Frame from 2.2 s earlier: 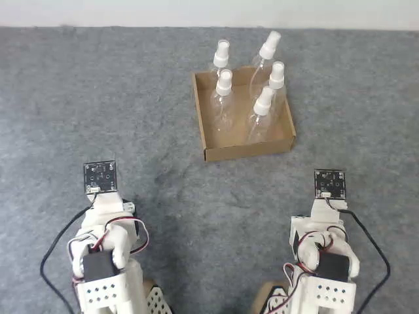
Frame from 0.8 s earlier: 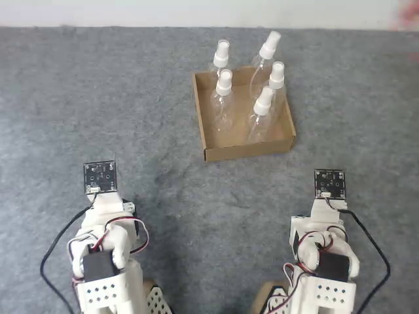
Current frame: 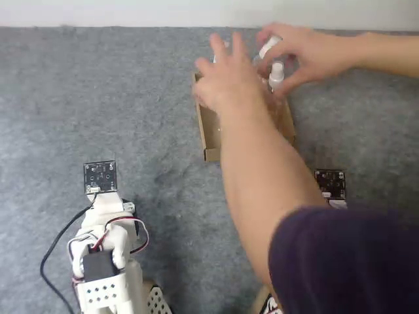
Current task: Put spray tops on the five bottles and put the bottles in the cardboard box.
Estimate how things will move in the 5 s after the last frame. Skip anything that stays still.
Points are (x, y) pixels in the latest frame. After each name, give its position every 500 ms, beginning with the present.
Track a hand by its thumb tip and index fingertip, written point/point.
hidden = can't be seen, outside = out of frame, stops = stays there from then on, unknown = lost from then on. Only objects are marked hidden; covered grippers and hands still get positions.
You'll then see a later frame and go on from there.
clear plastic bottle: hidden hidden (215, 80) (215, 80) hidden (215, 80) (215, 80) (215, 80) (262, 102) (310, 124) (325, 145)
clear plastic bottle: hidden hidden (153, 147) (213, 219) (191, 205) (194, 196) stops
clear plastic bottle: hidden (264, 122) (226, 124) hidden hidden (229, 185) (229, 185) (229, 185) (230, 186) (230, 186) (229, 190)
clear plastic bottle: (274, 103) (270, 103) (296, 59) (273, 177) (278, 177) stops
clear plastic bottle: (259, 78) (257, 80) (280, 47) (266, 180) hidden (257, 208) (257, 209) stops
white spray top: (221, 63) hidden hidden hidden hidden (136, 128) (172, 144) stops
white spray top: hidden hidden hidden hidden hidden (144, 136) hidden (160, 144) stops
white spray top: hidden hidden hidden hidden hidden (153, 154) hidden (178, 169) (180, 172) (182, 175) (182, 177)
white spray top: (276, 84) (278, 78) (325, 16) (283, 137) (304, 51) (269, 54) (257, 60) (213, 69) (197, 106) (181, 144) (174, 159)
white spray top: (264, 57) (268, 61) (311, 16) (280, 139) (289, 61) (259, 65) (248, 73) (206, 90) (191, 116) (176, 142) (170, 151)
hand on the left: (265, 92)/(237, 35) (249, 82)/(234, 58) (187, 82)/(157, 46) (236, 141)/(219, 114) (247, 82)/(226, 38) (160, 111)/(139, 82) (191, 133)/(162, 116) (204, 111)/(189, 77) (209, 122)/(194, 91) (213, 133)/(198, 106) (240, 128)/(225, 103)
hand on the right: (275, 94)/(259, 69) (279, 86)/(269, 71) (324, 27)/(318, 9) (283, 150)/(274, 136) (301, 60)/(292, 46) (267, 61)/(257, 54) (255, 64)/(247, 59) (208, 69)/(207, 63) (254, 95)/(257, 84) (300, 121)/(307, 104) outside

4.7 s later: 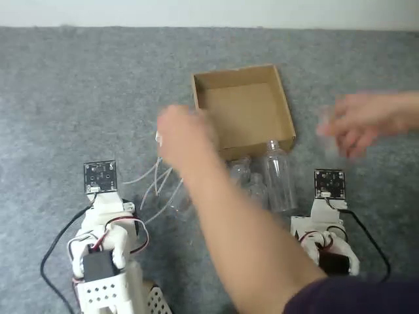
cardboard box: (244, 113) (245, 118) (246, 123) stops
clear plastic bottle: (329, 133) (322, 154) (315, 175) (314, 179) stops
clear plastic bottle: (230, 186) (228, 192) (225, 197) stops
hand on the left: (215, 137)/(200, 111) (257, 123)/(242, 98) (299, 108)/(283, 84) outside outside outside outside outside outside outside outside

